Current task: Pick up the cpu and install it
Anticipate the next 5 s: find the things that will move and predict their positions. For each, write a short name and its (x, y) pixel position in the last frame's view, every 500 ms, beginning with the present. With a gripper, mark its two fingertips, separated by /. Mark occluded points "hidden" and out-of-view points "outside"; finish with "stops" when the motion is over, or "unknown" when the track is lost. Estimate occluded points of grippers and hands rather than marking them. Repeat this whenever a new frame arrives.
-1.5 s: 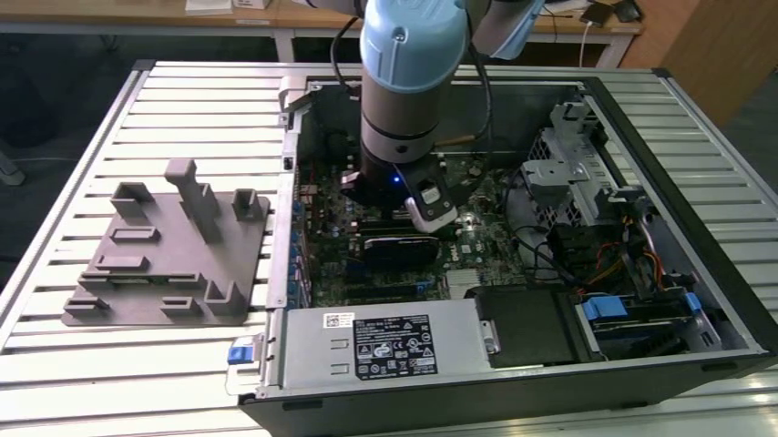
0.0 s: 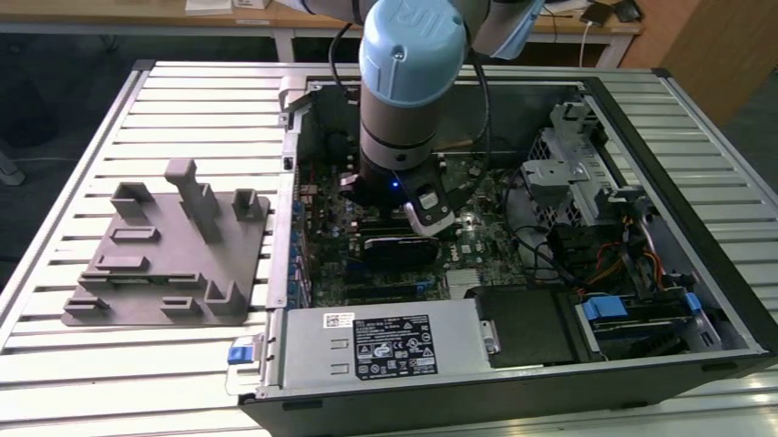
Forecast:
gripper: (384, 217)/(384, 217) (384, 219)/(384, 219) (385, 216)/(384, 216) (385, 210)/(385, 210) (386, 209)/(385, 209) (389, 212)/(389, 212) (395, 209)/(395, 209) (400, 205)/(399, 205) (406, 202)/(406, 202) (412, 199)/(411, 199) (414, 196)/(413, 196)

